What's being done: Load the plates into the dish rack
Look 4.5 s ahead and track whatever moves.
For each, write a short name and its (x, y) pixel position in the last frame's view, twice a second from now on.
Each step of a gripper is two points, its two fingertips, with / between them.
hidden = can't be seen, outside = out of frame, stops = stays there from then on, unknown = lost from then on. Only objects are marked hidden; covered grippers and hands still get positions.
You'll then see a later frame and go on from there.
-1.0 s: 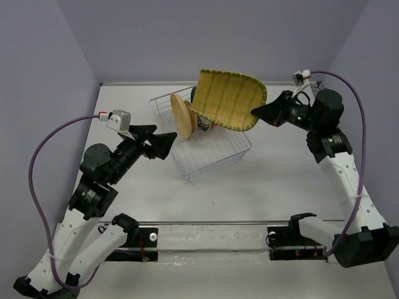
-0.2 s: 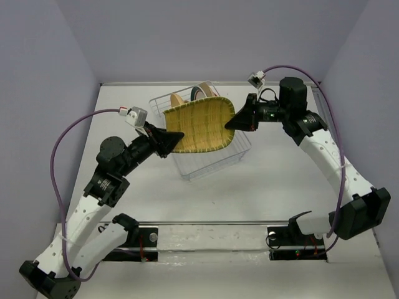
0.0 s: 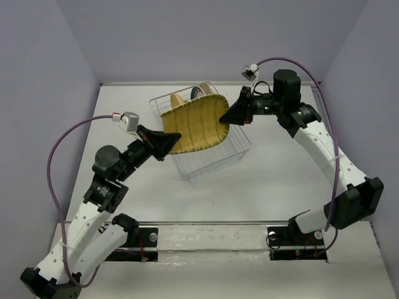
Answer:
woven bamboo plate: (195, 124) (181, 116) (180, 115) (174, 111) (166, 105) hidden hidden hidden hidden hidden
robot's left gripper: (180, 133)/(180, 133) (166, 131)/(166, 131) (165, 131)/(166, 131) (166, 136)/(169, 137) (109, 136)/(131, 133) (115, 145)/(138, 144) (116, 146)/(138, 145) (116, 146)/(138, 145) (116, 146)/(138, 145) (118, 145)/(141, 143)
robot's right gripper: (219, 120)/(220, 118) (218, 127)/(222, 124) (203, 128)/(204, 122) (197, 112)/(197, 112) (190, 90)/(190, 90) (178, 99)/(178, 99) (179, 98)/(179, 98) (176, 110)/(176, 109) (171, 116)/(181, 112) (179, 115)/(201, 110)

